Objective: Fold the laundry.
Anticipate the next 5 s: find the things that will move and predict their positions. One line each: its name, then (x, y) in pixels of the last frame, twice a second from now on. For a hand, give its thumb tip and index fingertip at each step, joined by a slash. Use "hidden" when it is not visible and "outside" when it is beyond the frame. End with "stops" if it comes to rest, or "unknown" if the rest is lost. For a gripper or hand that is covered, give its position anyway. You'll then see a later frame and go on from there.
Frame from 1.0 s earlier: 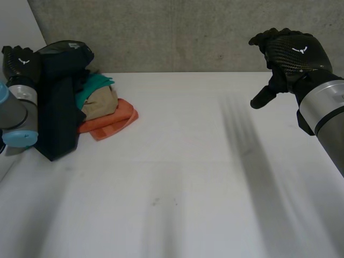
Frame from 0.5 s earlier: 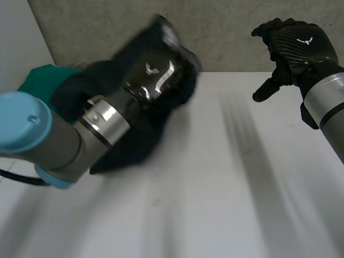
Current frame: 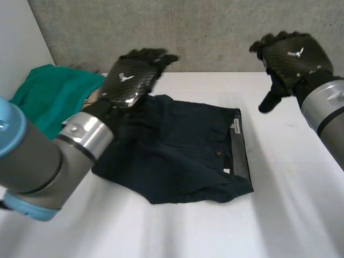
dark navy shorts: (171, 149) (171, 149) (171, 146) (169, 140) (170, 144) (174, 150) (175, 151) (175, 151) (180, 155) (189, 167) (193, 177)
left black robot hand: (154, 102)/(176, 58) (95, 184)/(107, 150) (106, 174)/(116, 155) (108, 137)/(117, 123) (113, 134)/(123, 113) (120, 158)/(131, 131) (121, 170)/(134, 145) (122, 170)/(134, 151) (118, 167)/(126, 155) (114, 193)/(123, 178) (119, 212)/(130, 198)
right black robot hand: (262, 109)/(251, 49) (231, 199)/(210, 154) (227, 182)/(214, 157) (238, 142)/(228, 127) (239, 131)/(230, 117) (232, 142)/(223, 128) (232, 146)/(223, 132) (232, 148)/(223, 135) (245, 160)/(236, 147) (268, 182)/(258, 170) (276, 190)/(265, 177)

